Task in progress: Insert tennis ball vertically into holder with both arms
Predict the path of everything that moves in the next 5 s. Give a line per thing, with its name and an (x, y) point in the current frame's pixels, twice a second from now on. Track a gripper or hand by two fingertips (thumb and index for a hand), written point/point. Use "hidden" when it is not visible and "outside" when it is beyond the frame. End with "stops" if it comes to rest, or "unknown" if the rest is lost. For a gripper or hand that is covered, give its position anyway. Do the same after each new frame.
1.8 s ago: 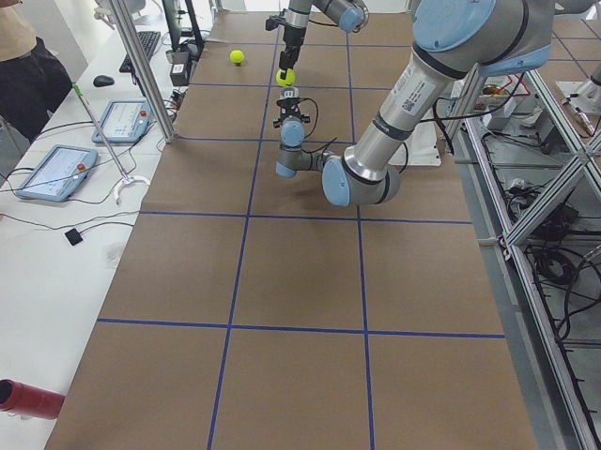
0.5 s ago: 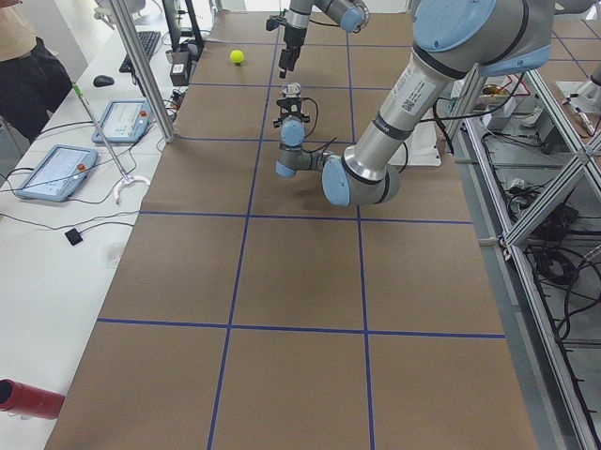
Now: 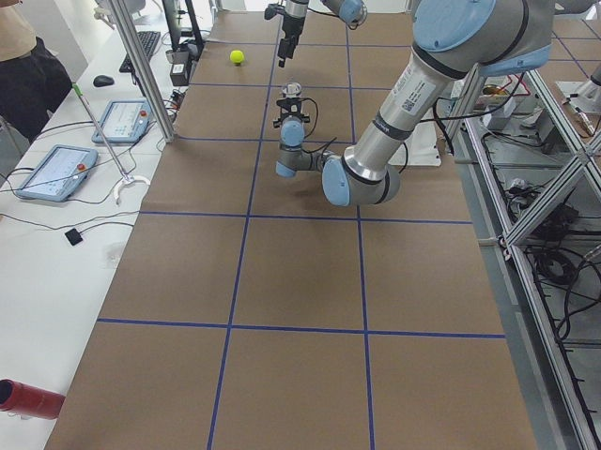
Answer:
robot's right gripper: (282, 69)/(290, 61) (282, 53)/(289, 44) (279, 43)/(282, 32) (265, 30)/(267, 19) (252, 31)/(254, 21) (252, 32)/(254, 22) (254, 33)/(255, 23) (258, 34)/(258, 24) (255, 37)/(256, 28) (244, 41)/(246, 31) (234, 49)/(237, 41)

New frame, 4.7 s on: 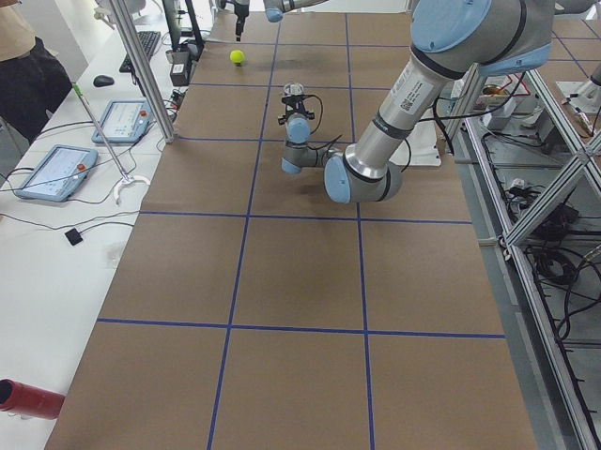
yellow tennis ball: (237, 57) (237, 57) (237, 57) (237, 54) (237, 47) (237, 41) (243, 36) (255, 32) (266, 29) (275, 43) (284, 57)
robot's right gripper: (241, 42)/(244, 33) (233, 52)/(237, 44) (235, 60)/(239, 52) (238, 63)/(242, 54) (235, 60)/(238, 54) (235, 50)/(238, 44) (241, 39)/(244, 34) (253, 29)/(258, 25) (268, 36)/(273, 33) (287, 55)/(293, 52) (296, 71)/(302, 66)

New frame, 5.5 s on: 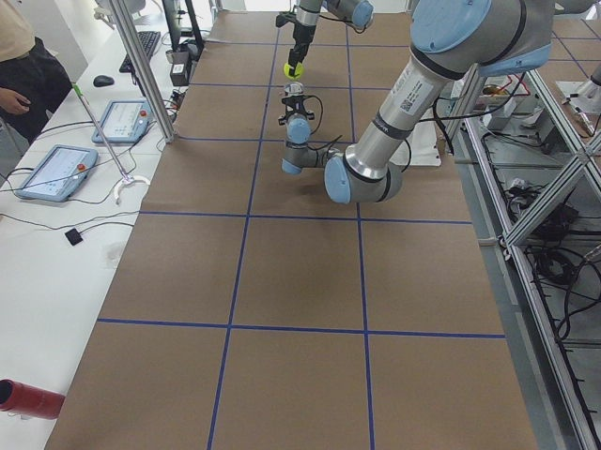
yellow tennis ball: (293, 70) (292, 71) (292, 73) (294, 94) (295, 112) stops
robot's left gripper: (288, 116)/(304, 113) (288, 116)/(304, 114) (288, 116)/(304, 114) (287, 116)/(304, 113) (286, 116)/(306, 112) (286, 115)/(306, 111) (284, 116)/(304, 112) (281, 123)/(302, 120) (270, 126)/(291, 122) (244, 133)/(265, 127) (209, 146)/(230, 135)
robot's right gripper: (293, 76)/(299, 70) (292, 76)/(297, 70) (291, 75)/(298, 68) (291, 74)/(299, 67) (291, 74)/(299, 66) (291, 70)/(299, 63) (289, 69)/(297, 61) (289, 68)/(297, 60) (283, 61)/(292, 54) (274, 48)/(281, 40) (262, 34)/(268, 24)

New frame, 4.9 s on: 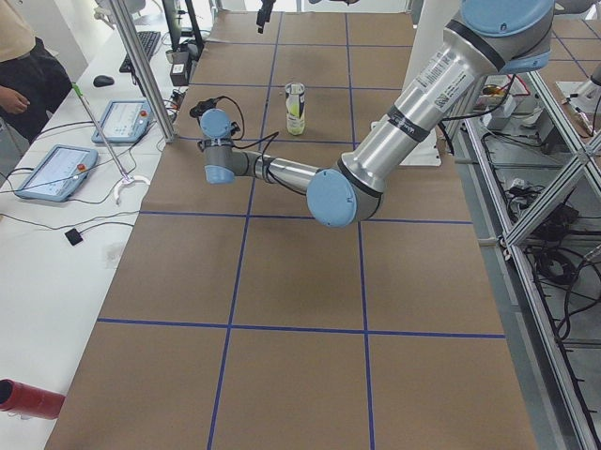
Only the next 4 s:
person's hand: (28, 101)/(26, 109) outside outside outside (39, 41)/(44, 51) outside outside outside outside
robot's left gripper: (214, 144)/(235, 133) (178, 160)/(199, 144) (150, 210)/(174, 189) (127, 266)/(153, 242) (165, 308)/(186, 279) (242, 317)/(251, 286) (255, 309)/(261, 277) stops
robot's right gripper: (263, 36)/(269, 26) (260, 22)/(263, 11) (271, 14)/(272, 5) (279, 11)/(280, 2) (284, 12)/(285, 3) (288, 13)/(289, 4) stops

